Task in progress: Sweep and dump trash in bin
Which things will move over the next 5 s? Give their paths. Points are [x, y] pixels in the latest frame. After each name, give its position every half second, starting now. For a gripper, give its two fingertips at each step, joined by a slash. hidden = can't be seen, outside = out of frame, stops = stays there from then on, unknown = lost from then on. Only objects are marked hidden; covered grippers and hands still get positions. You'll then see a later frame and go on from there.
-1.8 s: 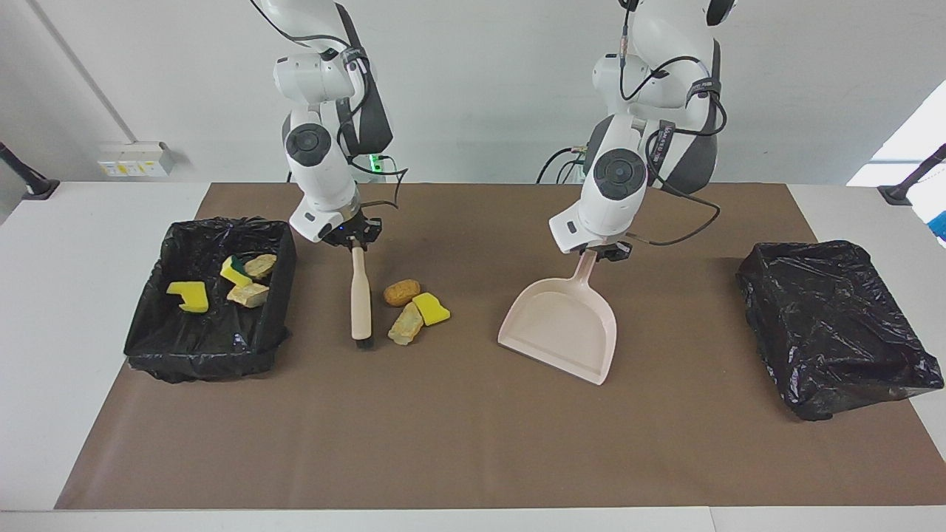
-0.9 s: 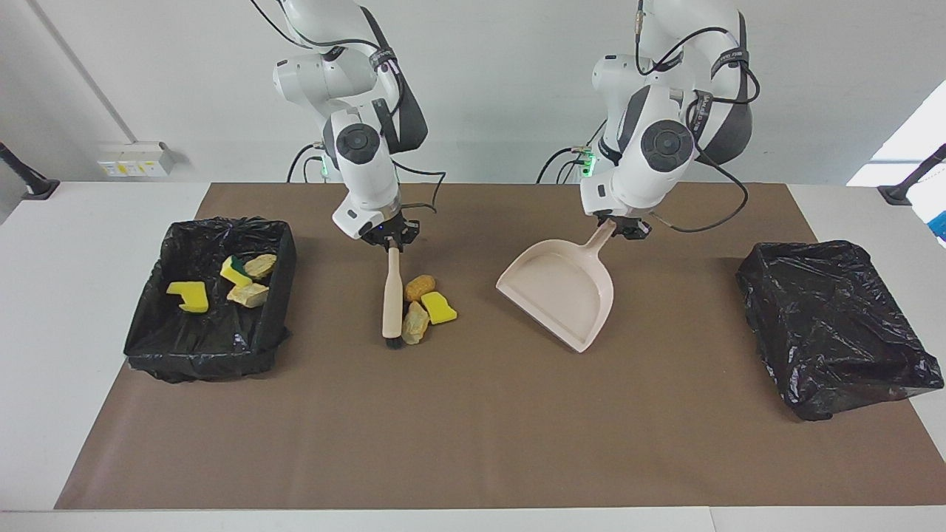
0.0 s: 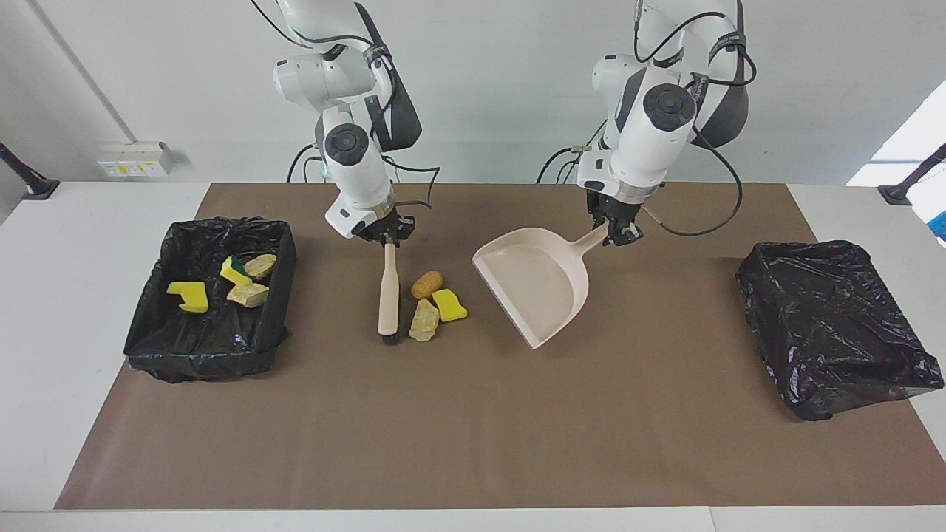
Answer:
wooden hand brush: [389, 290] [393, 288] [407, 290] [424, 291] [471, 277] [471, 270] [467, 262] [474, 246] [495, 232] [503, 226] [506, 222]
pale pink dustpan: [535, 281] [523, 271] [517, 272] [518, 277] [517, 278] [524, 284] [531, 288] [546, 298] [588, 313] [644, 327] [655, 341]
orange-brown nugget: [427, 284] [427, 284] [430, 284] [443, 281] [487, 262] [507, 265] [525, 267] [539, 274] [573, 293] [621, 314] [628, 336]
yellow sponge piece: [449, 304] [450, 304] [453, 304] [468, 301] [514, 283] [529, 286] [542, 289] [560, 295] [602, 308] [655, 319] [661, 333]
beige bread-like chunk: [424, 321] [425, 321] [429, 321] [448, 319] [504, 302] [519, 306] [529, 312] [553, 322] [600, 340] [661, 352] [675, 366]
robot's left gripper: [597, 233]/[607, 244] [589, 238]/[595, 249] [583, 243]/[588, 254] [580, 247]/[586, 258] [576, 247]/[581, 258] [579, 249]/[584, 259] [588, 253]/[595, 264] [600, 252]/[609, 262] [631, 258]/[643, 266] [671, 260]/[685, 266] [659, 267]/[675, 270]
robot's right gripper: [386, 245]/[397, 245] [389, 243]/[400, 243] [401, 247]/[412, 246] [413, 251]/[423, 250] [458, 237]/[468, 234] [479, 228]/[489, 224] [449, 221]/[460, 218] [461, 205]/[472, 203] [494, 194]/[504, 192] stops

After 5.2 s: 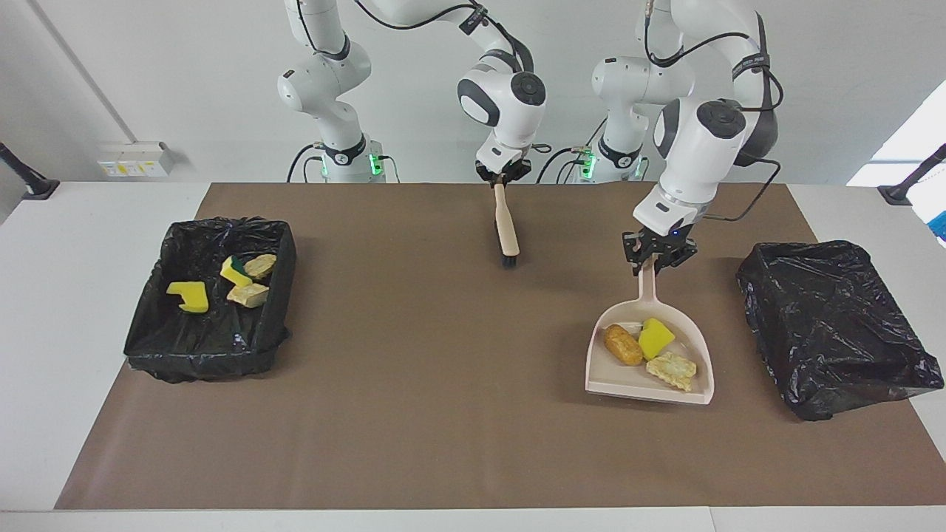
pale pink dustpan: [650, 347] [664, 349] [726, 331] [798, 297] [837, 285] [876, 274] [886, 272] [875, 270] [878, 267] [883, 265] [857, 274]
orange-brown nugget: [622, 344] [633, 347] [698, 321] [771, 281] [810, 269] [849, 257] [848, 257] [821, 257] [779, 261] stops
yellow sponge piece: [655, 338] [669, 338] [738, 320] [815, 290] [857, 280] [899, 270] [904, 271] [876, 273] [830, 286] [824, 279] [820, 273]
beige bread-like chunk: [671, 371] [685, 374] [741, 357] [806, 320] [843, 308] [880, 295] [879, 294] [852, 296] [824, 315] [829, 314] [834, 312]
robot's left gripper: [638, 274]/[653, 276] [644, 272]/[661, 273] [743, 254]/[761, 260] [840, 224]/[858, 232] [922, 207]/[941, 216] outside outside outside outside outside [945, 192]/outside
robot's right gripper: [493, 186]/[502, 186] [495, 186]/[505, 186] [500, 190]/[510, 190] [487, 188]/[522, 187] [442, 195]/[482, 190] [366, 211]/[412, 205] [271, 221]/[319, 220] [201, 212]/[252, 215] [210, 213]/[261, 215] stops

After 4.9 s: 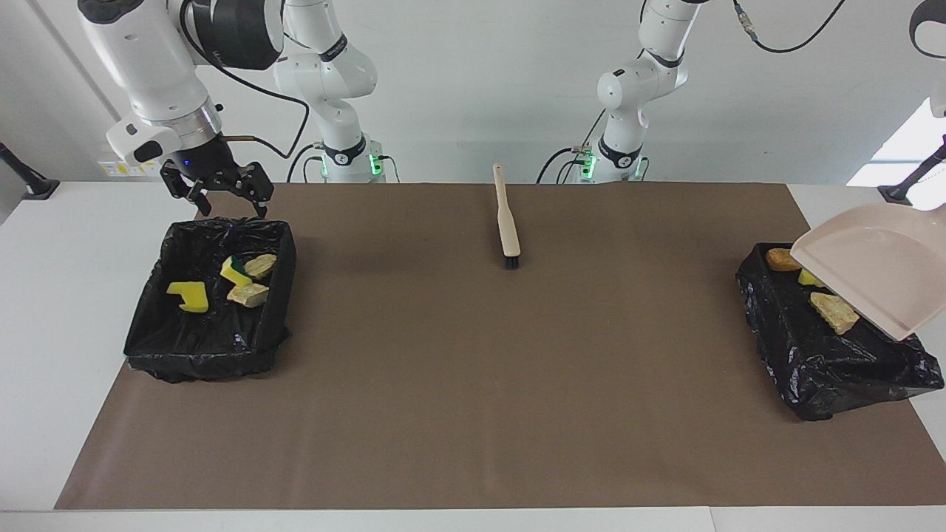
pale pink dustpan: [881, 266] [772, 301] [654, 326] [542, 337] [512, 338] [501, 334] [507, 336] stops
robot's left gripper: outside [805, 216]/[826, 223] [636, 247]/[653, 248] [536, 266]/[551, 267] [508, 267]/[522, 269] [501, 268]/[515, 270] [500, 273]/[514, 274] [503, 276]/[525, 277] [535, 281]/[575, 281] [596, 258]/[639, 254] [656, 238]/[702, 236]
robot's right gripper: [210, 213]/[262, 215] [210, 213]/[262, 215] [210, 213]/[262, 215] [210, 213]/[262, 215] [210, 213]/[262, 215] [210, 213]/[262, 215] [210, 213]/[262, 215] [210, 212]/[261, 214] [181, 231]/[229, 237] [186, 232]/[235, 237] [209, 213]/[261, 218]

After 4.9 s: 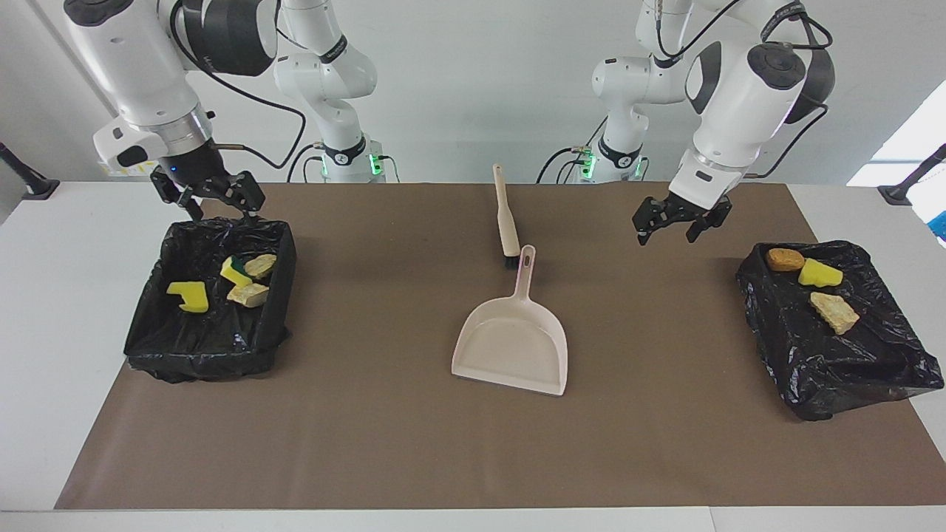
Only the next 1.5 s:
robot's left gripper: [646, 242]/[691, 239] [689, 200]/[737, 199] [693, 165]/[742, 164] [698, 172]/[748, 171]

